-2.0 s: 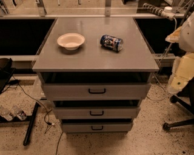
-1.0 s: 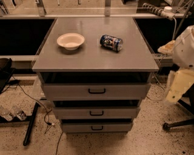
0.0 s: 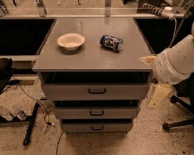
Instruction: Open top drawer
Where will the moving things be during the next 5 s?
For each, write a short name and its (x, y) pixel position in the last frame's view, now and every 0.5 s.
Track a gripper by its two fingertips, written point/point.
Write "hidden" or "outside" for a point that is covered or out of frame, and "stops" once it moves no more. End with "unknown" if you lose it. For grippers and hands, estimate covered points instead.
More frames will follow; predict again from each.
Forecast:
robot gripper: (140, 59)/(149, 108) (138, 62)/(146, 111) (133, 69)/(140, 114) (132, 76)/(134, 115) (131, 76)/(131, 113) (129, 75)/(128, 109) (128, 73)/(127, 107) (127, 74)/(125, 106) (126, 74)/(124, 106) (124, 78)/(122, 100) (123, 82)/(122, 93)

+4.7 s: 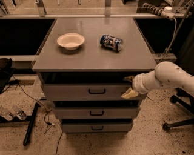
gray top drawer: (96, 87) (96, 88) (96, 91) (96, 91) (96, 91) (96, 91) (96, 91) (96, 92) (96, 94) stops
robot gripper: (124, 79)/(122, 97) (123, 83)/(122, 92) (125, 90)/(125, 96) (124, 89)/(124, 95) (125, 88)/(124, 100) (126, 85)/(124, 107) (127, 83)/(125, 115) (125, 89)/(124, 107) (125, 95)/(125, 104) (126, 96)/(125, 105) (126, 97)/(126, 105)

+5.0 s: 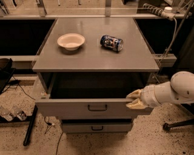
gray top drawer: (96, 95) (96, 96) (96, 97) (97, 98) (96, 99) (96, 99) (96, 99) (96, 99) (96, 101) (96, 102) (96, 103)
robot gripper: (126, 97)/(126, 105) (128, 99)/(127, 107) (129, 100)/(129, 108) (131, 103)/(130, 111) (132, 105)/(130, 114) (132, 105)/(130, 114) (131, 104)/(130, 116) (130, 102)/(129, 119) (132, 106)/(131, 119) (133, 111)/(132, 120) (133, 112)/(132, 120)

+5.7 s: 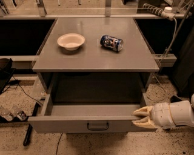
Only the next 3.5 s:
gray top drawer: (96, 104) (96, 104) (96, 104) (96, 105) (96, 107) stops
robot gripper: (132, 114)/(132, 122) (133, 113)/(134, 127) (134, 109)/(139, 143) (134, 114)/(137, 139) (135, 120)/(136, 135) (135, 124)/(135, 132) stops

